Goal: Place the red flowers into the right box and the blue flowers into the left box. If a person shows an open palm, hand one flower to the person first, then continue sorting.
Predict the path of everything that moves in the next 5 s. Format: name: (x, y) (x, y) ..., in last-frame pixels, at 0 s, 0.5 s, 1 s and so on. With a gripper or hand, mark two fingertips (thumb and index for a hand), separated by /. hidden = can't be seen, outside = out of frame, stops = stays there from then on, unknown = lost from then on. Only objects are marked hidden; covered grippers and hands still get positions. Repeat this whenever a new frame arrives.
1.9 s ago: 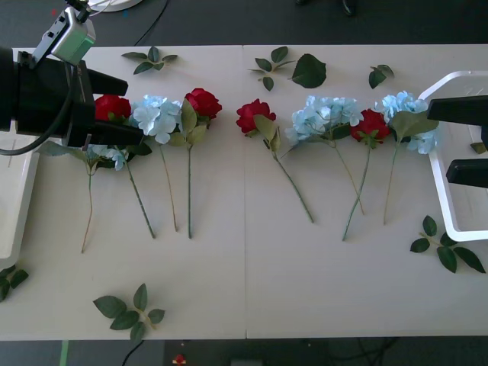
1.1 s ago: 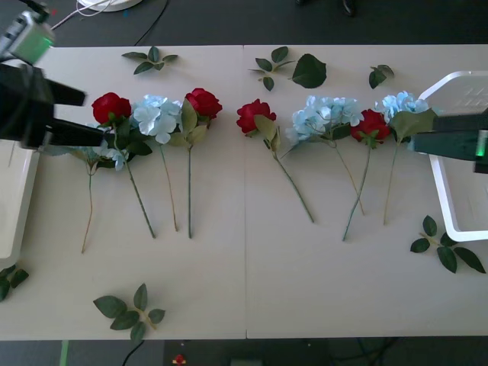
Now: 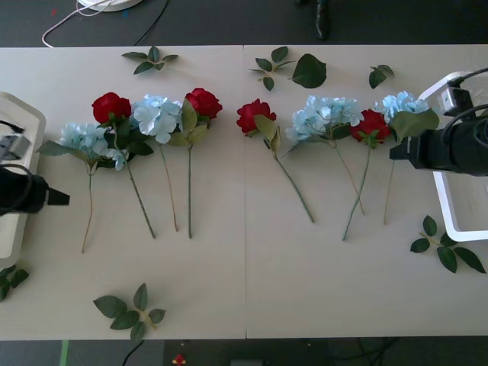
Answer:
blue hydrangea: (86, 159) (86, 159) (86, 159) (86, 159) (86, 159) (88, 156) (84, 149) (83, 137) (85, 129) (86, 137) (71, 169)
blue hydrangea: (406, 131) (404, 131) (402, 132) (400, 133) (400, 133) (396, 133) (396, 110) (397, 79) (381, 35) (346, 5) (300, 2)
left gripper: (69, 200)/(61, 198) (96, 195)/(81, 193) (108, 196)/(85, 194) (116, 198)/(85, 195) (101, 196)/(84, 194) (88, 195)/(85, 194) (72, 181)/(68, 180) (59, 164)/(56, 163) (58, 157)/(54, 156) (57, 153)/(53, 152) (58, 153)/(53, 152)
right gripper: (390, 154)/(406, 151) (380, 158)/(401, 155) (374, 158)/(398, 156) (369, 158)/(396, 156) (378, 160)/(394, 159) (387, 160)/(391, 159) (390, 140)/(394, 140) (393, 116)/(397, 116) (376, 64)/(380, 63) (366, 34)/(370, 32) outside
hand on the left: outside outside outside outside outside outside outside (223, 18)/(214, 30) (225, 29)/(215, 40) (231, 36)/(223, 47) (248, 36)/(243, 48)

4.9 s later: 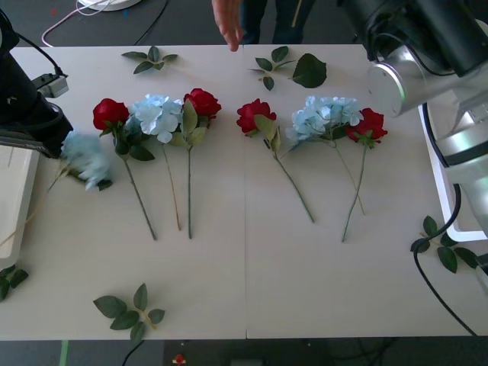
blue hydrangea: (73, 169) (63, 169) stops
left gripper: (58, 153)/(53, 152) (58, 153)/(53, 152) (58, 153)/(53, 152) (59, 154)/(52, 152) (62, 156)/(51, 151) (70, 158)/(48, 150) (74, 161)/(43, 151) (58, 176)/(32, 168) (52, 194)/(25, 187) (55, 202)/(26, 195) (70, 206)/(37, 199)
right gripper: outside outside outside outside outside outside (322, 44)/(338, 53) (364, 126)/(386, 129) (368, 148)/(390, 148) (354, 146)/(377, 146) (350, 149)/(372, 149)
hand on the left: (240, 38)/(235, 50) (278, 27)/(274, 37) (293, 11)/(287, 19) (302, 2)/(294, 10) outside outside outside outside outside outside outside

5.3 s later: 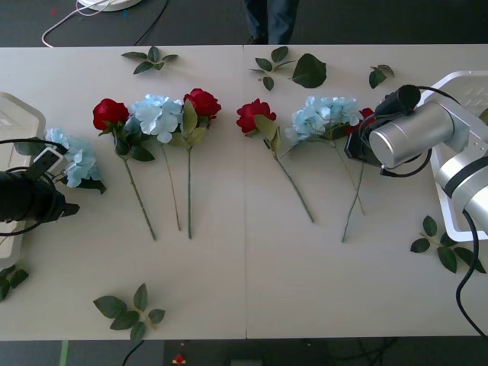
blue hydrangea: (63, 169) (63, 169) (81, 178) (61, 109) hidden hidden hidden hidden hidden hidden hidden
red rose: (364, 144) (369, 144) (440, 107) hidden hidden hidden hidden hidden hidden hidden hidden
left gripper: (79, 209)/(44, 201) (75, 214)/(41, 204) (56, 204)/(52, 202) (27, 155)/(23, 154) outside outside outside outside outside outside outside
right gripper: (348, 151)/(369, 151) (365, 152)/(370, 152) (438, 124)/(442, 124) outside outside outside outside (414, 130)/(437, 132) (340, 154)/(365, 155) (306, 156)/(335, 156) (317, 163)/(343, 161)
hand on the left: outside outside outside outside outside outside (244, 24)/(248, 39) (246, 25)/(251, 40) (249, 23)/(254, 38) (255, 24)/(260, 38) (258, 19)/(262, 31)

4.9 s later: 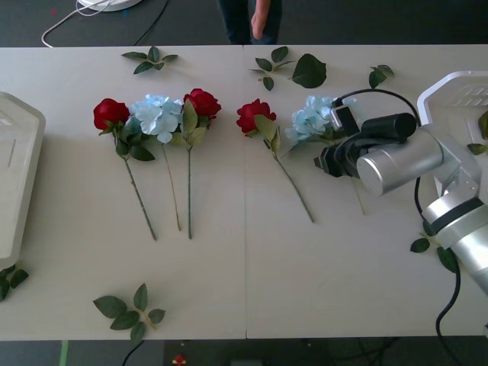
blue hydrangea: (326, 130) (326, 130) (317, 127) (338, 52) (326, 8) hidden hidden hidden hidden hidden hidden
right gripper: (315, 162)/(343, 160) (325, 167)/(340, 165) (329, 163)/(334, 162) (339, 107)/(344, 107) (317, 40)/(322, 40) (296, 16)/(301, 16) (288, 7)/(293, 7) (277, 9)/(290, 14) (273, 29)/(295, 38) (302, 116)/(329, 120) (307, 157)/(333, 153)
hand on the left: (253, 24)/(258, 38) (275, 1)/(279, 5) (283, 2)/(287, 7) (271, 9)/(273, 21) (273, 1)/(276, 5) outside outside outside outside outside outside
hand on the right: outside outside outside outside (313, 30)/(302, 46) (305, 42)/(294, 57) (297, 41)/(287, 53) outside outside outside outside

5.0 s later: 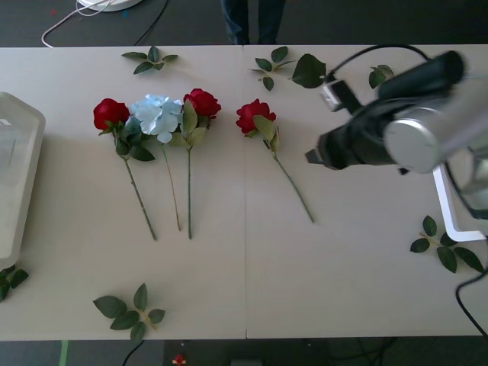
red rose: (267, 138) (267, 138) (267, 138) (267, 138) (267, 138) (269, 132) (286, 96) (342, 69) (377, 34) (307, 2) (260, 2)
left gripper: outside outside outside outside (67, 126)/(40, 127) (155, 157)/(128, 155) (167, 155)/(138, 154) (179, 146)/(149, 147) (164, 139)/(136, 141) stops
right gripper: (307, 157)/(333, 153) (265, 156)/(290, 149) (262, 156)/(285, 149) (260, 156)/(281, 148) (259, 155)/(276, 148) (268, 145)/(273, 143) (287, 110)/(292, 108) (342, 90)/(347, 89) (370, 67)/(374, 67) outside outside
hand on the left: outside outside outside outside outside outside outside (192, 2)/(187, 10) (199, 19)/(192, 29) (198, 16)/(193, 26) (241, 15)/(231, 26)

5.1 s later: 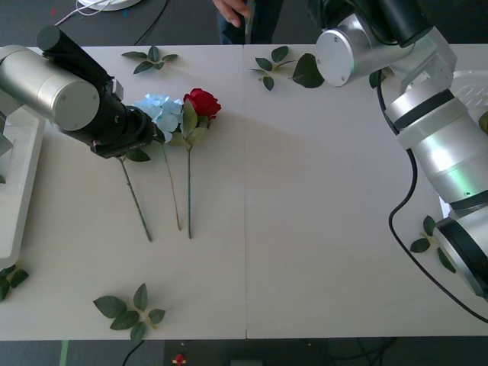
red rose: (120, 144) (120, 144) (120, 144) (120, 144) (121, 144) (124, 143) (128, 142) stops
left gripper: (164, 139)/(136, 141) (164, 139)/(136, 141) (164, 139)/(136, 141) (161, 138)/(133, 140) (147, 135)/(120, 137) (145, 145)/(119, 146) (143, 155)/(117, 155) (143, 162)/(118, 161) (147, 167)/(121, 166) (143, 172)/(126, 171) (133, 172)/(129, 172)
right gripper: outside outside outside outside (283, 11)/(302, 12) (328, 55)/(344, 35) (372, 100)/(386, 58) (403, 139)/(413, 82) (409, 157)/(414, 97) stops
hand on the left: (249, 15)/(239, 26) (254, 11)/(245, 21) (254, 2)/(247, 11) outside outside outside outside outside outside outside outside

